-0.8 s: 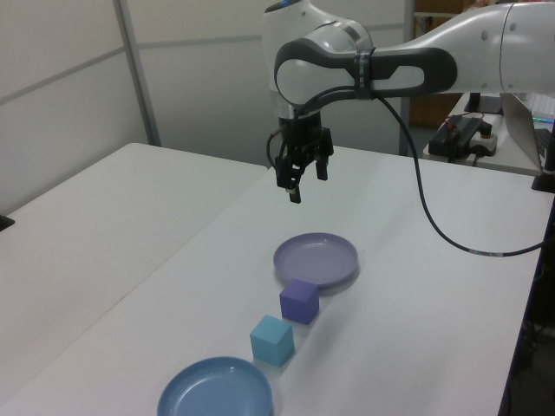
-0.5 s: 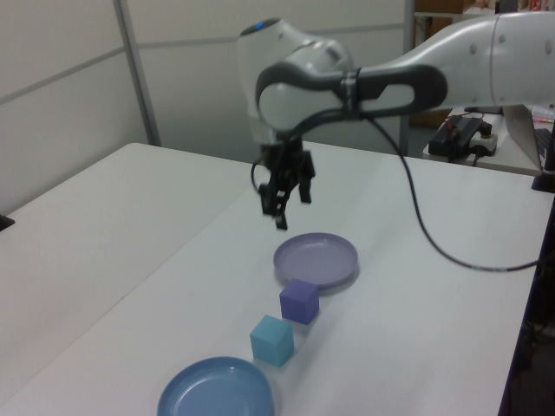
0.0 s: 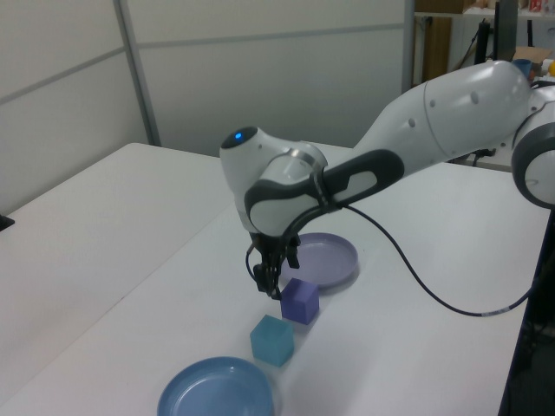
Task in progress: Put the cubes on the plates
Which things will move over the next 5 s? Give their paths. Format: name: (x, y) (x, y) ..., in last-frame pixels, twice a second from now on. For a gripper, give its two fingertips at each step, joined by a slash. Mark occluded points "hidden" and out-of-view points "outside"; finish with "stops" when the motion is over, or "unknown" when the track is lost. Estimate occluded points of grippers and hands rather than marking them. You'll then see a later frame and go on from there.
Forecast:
purple cube: (299, 302) (301, 301) (299, 294) (292, 266) (312, 242) (313, 246) (313, 246) (313, 246) hidden (313, 246) (313, 246)
light blue cube: (272, 341) (272, 341) (272, 341) (272, 341) (272, 341) (272, 341) (272, 341) (272, 341) (269, 340) (254, 336) (235, 358)
gripper: (294, 268)/(277, 297) (304, 277)/(289, 306) (304, 289)/(293, 309) (302, 252)/(287, 269) (320, 233)/(301, 252) (299, 253)/(279, 279) (268, 317)/(254, 352) (277, 315)/(262, 349) (284, 327)/(272, 356) (278, 296)/(267, 319) (244, 360)/(234, 386)

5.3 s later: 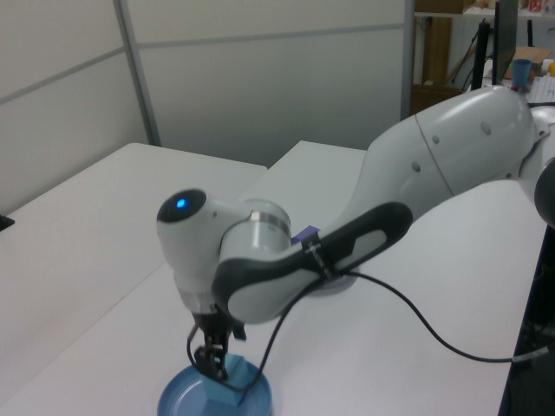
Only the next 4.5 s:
gripper: (241, 342)/(224, 377) (258, 279)/(233, 316) (309, 212)/(281, 240) (316, 190)/(288, 216) (314, 193)/(287, 219) (313, 197)/(287, 224) (305, 204)/(279, 232) (306, 203)/(280, 231) (304, 206)/(279, 233) (298, 214)/(273, 243)

